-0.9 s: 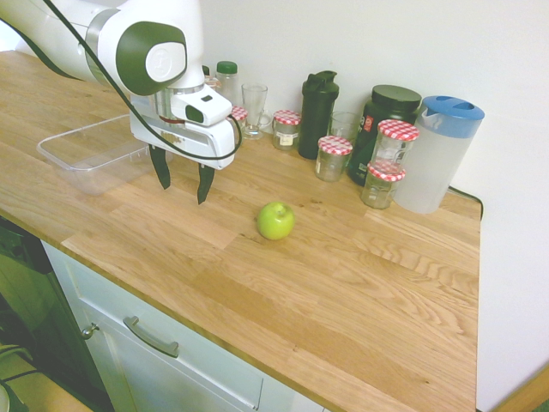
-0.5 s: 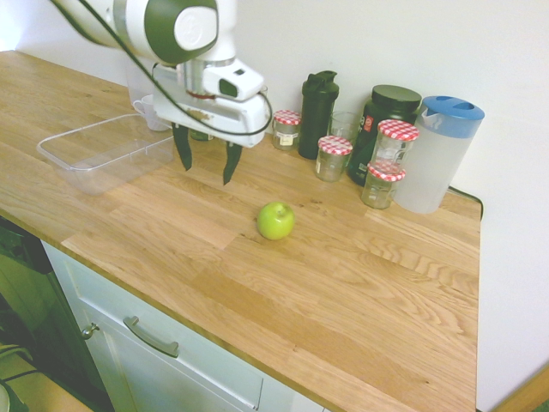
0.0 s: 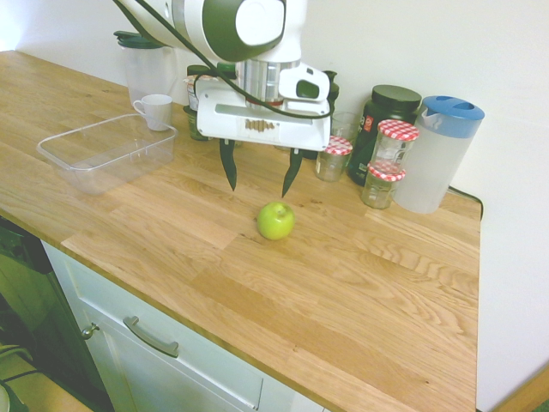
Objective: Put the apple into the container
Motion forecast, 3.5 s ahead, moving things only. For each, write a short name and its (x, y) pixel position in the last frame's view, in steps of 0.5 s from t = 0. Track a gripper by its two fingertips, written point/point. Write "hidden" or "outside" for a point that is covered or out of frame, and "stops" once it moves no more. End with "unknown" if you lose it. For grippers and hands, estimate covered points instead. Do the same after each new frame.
green apple: (275, 221) (275, 221) (275, 221) (275, 214) (269, 156) (165, 107) (127, 132) (126, 140)
robot gripper: (233, 191)/(282, 197) (248, 224)/(293, 226) (249, 228)/(293, 232) (255, 222)/(291, 226) (249, 164)/(284, 168) (146, 113)/(181, 116) (109, 139)/(142, 142) (109, 147)/(141, 149)

